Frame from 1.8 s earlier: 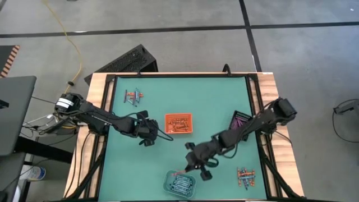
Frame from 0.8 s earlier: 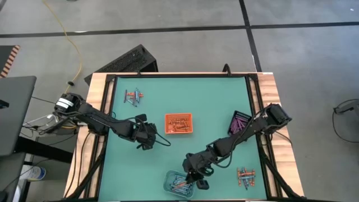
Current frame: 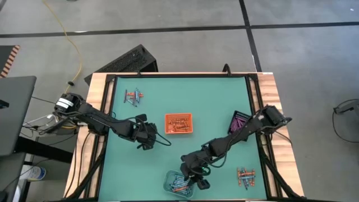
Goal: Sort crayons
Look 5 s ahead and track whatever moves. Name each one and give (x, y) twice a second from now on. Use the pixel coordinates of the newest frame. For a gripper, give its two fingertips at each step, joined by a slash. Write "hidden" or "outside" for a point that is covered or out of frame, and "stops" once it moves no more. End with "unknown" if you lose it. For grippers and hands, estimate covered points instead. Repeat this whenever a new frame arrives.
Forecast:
robot's left gripper: (152, 129)/(153, 133) (154, 131)/(154, 135) (153, 135)/(153, 139) (153, 137)/(153, 141) (155, 138)/(155, 142) (156, 138)/(156, 143) (157, 138)/(156, 143) (157, 138)/(156, 143) (156, 135)/(156, 139) (150, 115)/(150, 120) (141, 113)/(141, 117)
robot's right gripper: (188, 187)/(186, 182) (183, 184)/(181, 179) (176, 191)/(174, 186) (179, 189)/(178, 183) (183, 191)/(182, 186) (185, 191)/(185, 187) (185, 189)/(185, 189) (184, 183)/(184, 183) (185, 150)/(185, 150) (181, 123)/(181, 123) (183, 121)/(183, 121)

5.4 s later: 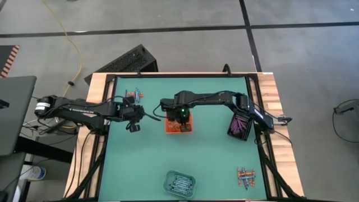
robot's left gripper: (139, 111)/(140, 115) (139, 111)/(140, 115) (137, 99)/(139, 102) (129, 98)/(132, 100) (130, 99)/(133, 102) (128, 103)/(130, 106) (129, 107)/(129, 111) (129, 109)/(129, 112) (131, 103)/(130, 107) (131, 102)/(129, 106) (130, 105)/(128, 109)
robot's right gripper: (183, 123)/(183, 122) (187, 121)/(186, 116) (193, 125)/(192, 118) (205, 145)/(204, 138) (210, 150)/(209, 142) (210, 150)/(209, 143) (210, 151)/(210, 143) (211, 152)/(210, 144) (211, 151)/(210, 144) (213, 151)/(212, 144) (215, 155)/(214, 148)

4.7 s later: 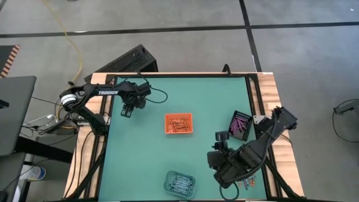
blue crayon: hidden hidden hidden hidden (154, 97) (166, 97) (176, 98) (184, 98) (191, 99) (196, 100) (200, 100)
robot's left gripper: (131, 103)/(129, 107) (131, 106)/(129, 109) (135, 107)/(135, 108) (141, 109)/(141, 109) (157, 132)/(157, 132) (168, 178)/(168, 178) (173, 193)/(173, 193) (178, 190)/(178, 190) (181, 186)/(180, 187) (186, 179)/(181, 187) (179, 155)/(174, 163)
robot's right gripper: (214, 153)/(213, 146) (215, 156)/(215, 148) (215, 155)/(214, 148) (216, 155)/(215, 148) (221, 163)/(221, 155) (229, 168)/(230, 161) (229, 170)/(231, 163) (229, 170)/(230, 163) (229, 170)/(230, 163) (228, 166)/(229, 159) (223, 150)/(225, 144)

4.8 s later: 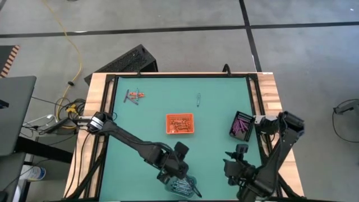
blue crayon: (199, 100) (201, 100) hidden hidden hidden hidden hidden hidden hidden hidden (184, 182)
robot's left gripper: (183, 162)/(178, 169) (181, 139)/(178, 148) (174, 135)/(173, 144) (169, 147)/(166, 155) stops
robot's right gripper: (225, 158)/(226, 152) (219, 135)/(222, 130) (207, 122)/(210, 117) (201, 101)/(205, 98) (200, 101)/(204, 99) (203, 103)/(204, 102) (203, 105)/(203, 105) (198, 118)/(198, 118) (190, 161)/(190, 161) (184, 189)/(184, 189) (182, 186)/(182, 183)

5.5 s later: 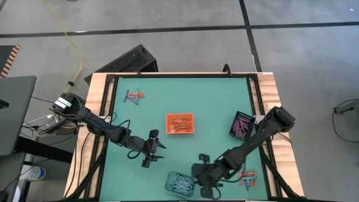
robot's right gripper: (192, 185)/(192, 179) (237, 171)/(238, 166) (249, 174)/(249, 170) (249, 175)/(249, 170) (248, 175)/(249, 171) (246, 174)/(246, 171) (245, 175)/(245, 174) (245, 174)/(245, 174) (243, 171)/(243, 171) (235, 165)/(235, 165) (197, 152)/(197, 152)

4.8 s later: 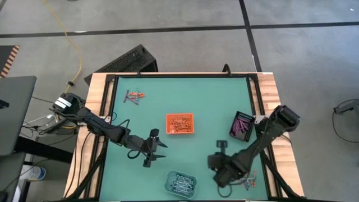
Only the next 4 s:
orange crayon: hidden hidden hidden (167, 143) (167, 144) (168, 141) (170, 135) (174, 129) (178, 124)
robot's left gripper: (167, 148)/(165, 156) (171, 145)/(170, 154) (172, 137)/(172, 147) (170, 141)/(170, 147) (170, 143)/(170, 145) (172, 142)/(172, 142) (174, 137)/(174, 137) (179, 125)/(179, 125) (179, 120)/(179, 120)
robot's right gripper: (216, 156)/(216, 156) (175, 150)/(175, 150) (167, 144)/(167, 144) (167, 141)/(167, 141) (167, 141)/(167, 141) (170, 138)/(170, 138) (182, 132)/(184, 127) (199, 141)/(201, 136) (213, 159)/(215, 154)

